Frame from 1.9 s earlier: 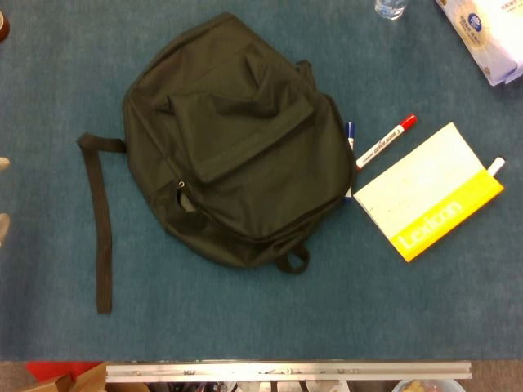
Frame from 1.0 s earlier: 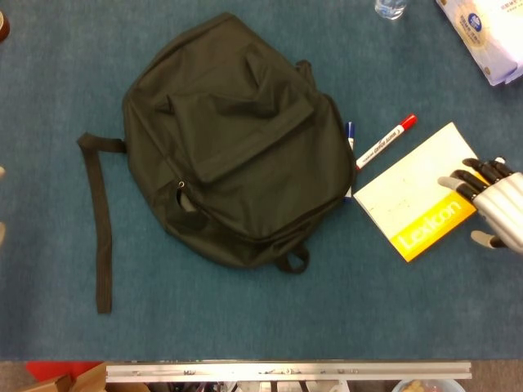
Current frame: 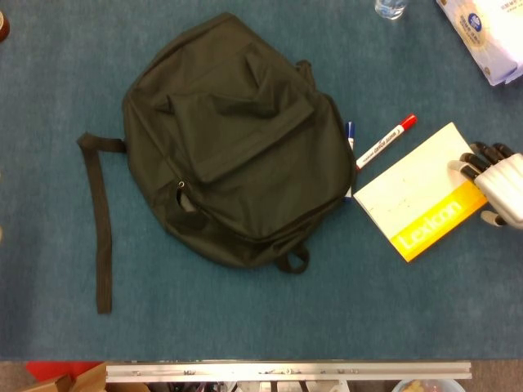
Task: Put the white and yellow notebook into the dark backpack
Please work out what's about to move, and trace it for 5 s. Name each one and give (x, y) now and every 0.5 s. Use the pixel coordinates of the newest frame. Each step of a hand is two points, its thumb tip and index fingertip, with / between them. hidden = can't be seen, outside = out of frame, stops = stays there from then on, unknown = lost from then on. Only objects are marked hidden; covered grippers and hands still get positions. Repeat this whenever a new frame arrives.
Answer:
white and yellow notebook: (429, 192) (425, 192) (412, 186) (400, 179) (403, 168) (424, 151) (460, 113) (480, 98) (485, 103) (495, 103) (501, 103)
left robot hand: (1, 229)/(0, 176) outside outside outside outside (43, 203)/(57, 152) (102, 213)/(132, 170) (170, 238)/(212, 203) (205, 240)/(250, 201) (225, 237)/(268, 195) (244, 226)/(277, 194)
right robot hand: (482, 214)/(449, 164) (477, 205)/(446, 163) (461, 192)/(440, 164) (446, 176)/(435, 163) (448, 161)/(438, 148) (475, 136)/(468, 122) (521, 100)/(520, 86) outside outside outside outside

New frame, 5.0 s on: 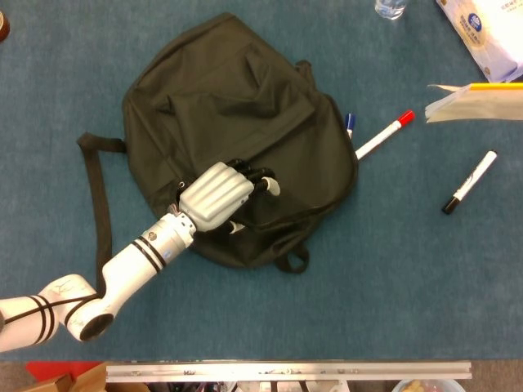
white and yellow notebook: (501, 103) (505, 99) (495, 111) (464, 153) (430, 177) (396, 209) (369, 214) (344, 198) (313, 174) (284, 169) (281, 158)
left robot hand: (244, 226)/(277, 194) (246, 216)/(250, 207) (235, 198)/(233, 186) (221, 149)/(208, 142) (216, 138)/(200, 132) (218, 147)/(205, 140) (219, 153)/(205, 146) (223, 161)/(209, 153) (228, 166)/(216, 158) (228, 165)/(215, 156) (228, 170)/(218, 161)
right robot hand: outside outside outside outside (483, 167)/(474, 148) (451, 197)/(444, 177) (421, 205)/(417, 186) (394, 196)/(392, 180) (362, 178)/(363, 164) (330, 178)/(334, 165) (324, 167)/(330, 155)

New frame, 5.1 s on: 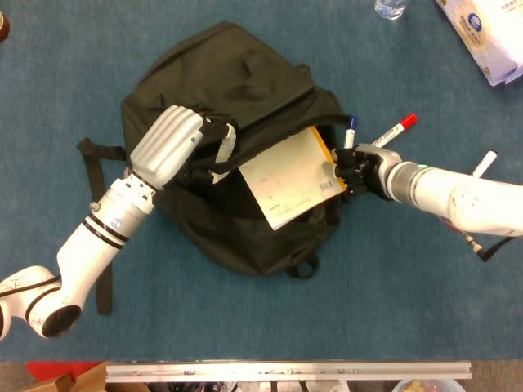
white and yellow notebook: (282, 155) (262, 142) (250, 134) (249, 131) (244, 131) (253, 134) (257, 135) (257, 135) hidden hidden hidden
left robot hand: (229, 171)/(218, 163) (230, 172)/(220, 163) (227, 171)/(215, 162) (224, 168)/(210, 160) (221, 167)/(208, 159) (221, 167)/(208, 158) (221, 168)/(208, 161) (205, 186)/(208, 168) (172, 172)/(193, 124) (96, 138)/(108, 76) (7, 142)/(2, 79)
right robot hand: (324, 164)/(331, 153) (304, 151)/(312, 140) (293, 152)/(302, 135) (294, 164)/(300, 132) (300, 198)/(299, 127) (320, 207)/(309, 124) (358, 212)/(338, 126) (416, 225)/(400, 130) (451, 219)/(437, 123) (481, 194)/(471, 108) outside

